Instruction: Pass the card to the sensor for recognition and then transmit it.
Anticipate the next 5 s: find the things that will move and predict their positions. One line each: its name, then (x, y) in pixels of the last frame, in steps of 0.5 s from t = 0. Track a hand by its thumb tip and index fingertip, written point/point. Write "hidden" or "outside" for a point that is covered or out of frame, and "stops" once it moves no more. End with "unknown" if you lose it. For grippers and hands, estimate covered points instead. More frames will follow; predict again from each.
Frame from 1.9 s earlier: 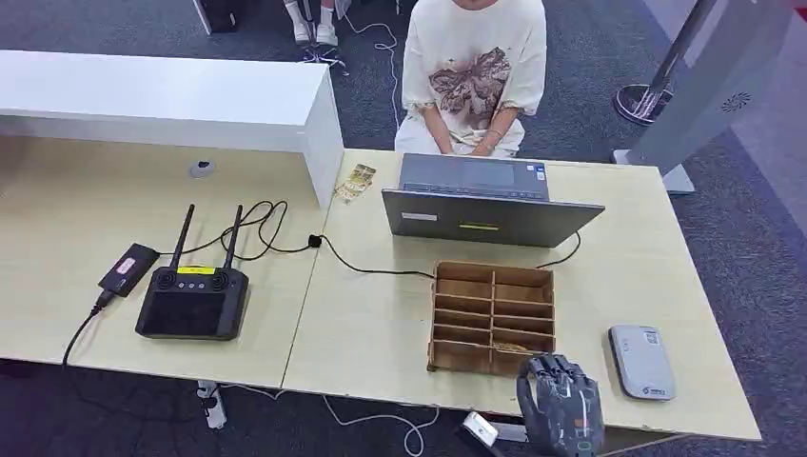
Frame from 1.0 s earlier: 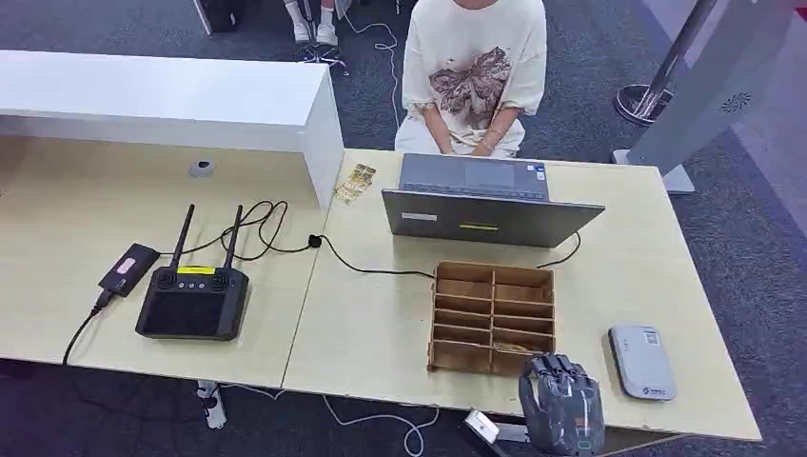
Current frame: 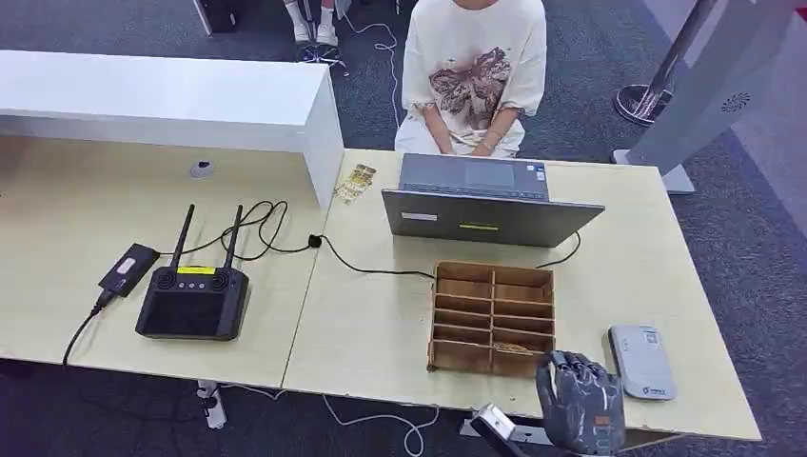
robot hand: (545, 362)/(552, 355) (542, 361)/(550, 353) (539, 360)/(548, 351) (536, 360)/(545, 348) (529, 366)/(538, 341) (521, 371)/(531, 334) (515, 376)/(525, 329) (514, 374)/(523, 330) (528, 379)/(536, 343) stops

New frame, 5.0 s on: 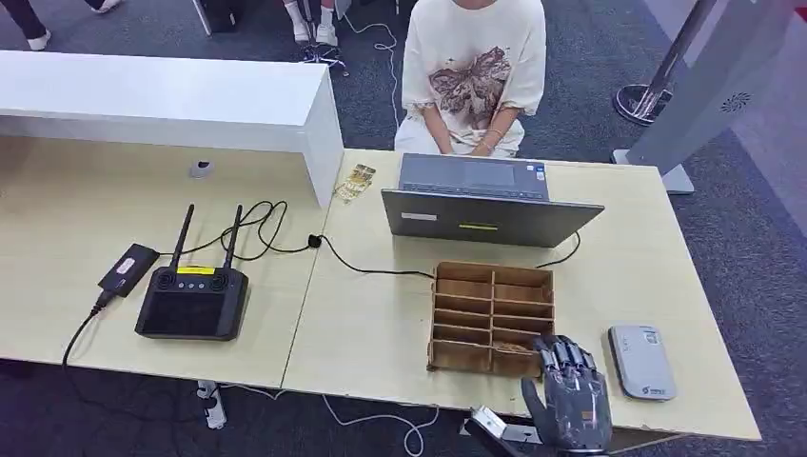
robot hand: (526, 380)/(537, 341) (519, 375)/(530, 337) (512, 371)/(522, 334) (501, 363)/(510, 334) stops

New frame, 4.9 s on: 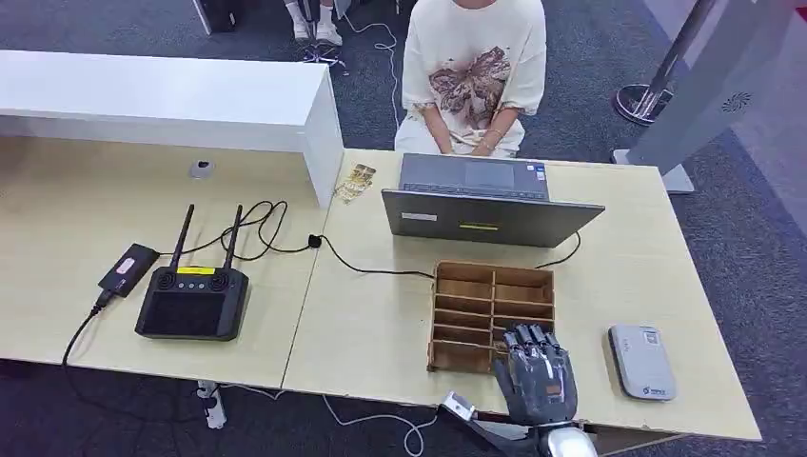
small tan card: (514, 350) (514, 353) hidden hidden hidden (494, 333) (504, 242) (514, 151) hidden hidden hidden
wooden compartment organizer: (492, 318) (493, 321) (496, 333) stops
robot hand: (497, 361)/(507, 335) (507, 355)/(511, 345) (507, 355)/(512, 343) (505, 348)/(510, 336) (504, 341)/(508, 329) (502, 335)/(506, 322) (506, 248)/(512, 234) (511, 161)/(518, 145) (522, 129)/(529, 111) (524, 129)/(531, 111) (546, 138)/(581, 89)
human hand on the right: (470, 157)/(472, 165) (470, 157)/(472, 165) (470, 157)/(472, 165) (470, 157)/(472, 165) (470, 157)/(472, 165) (470, 157)/(472, 165) (482, 148)/(487, 154) (493, 139)/(503, 144) (497, 137)/(509, 141) (499, 138)/(510, 143) (508, 134)/(517, 141)

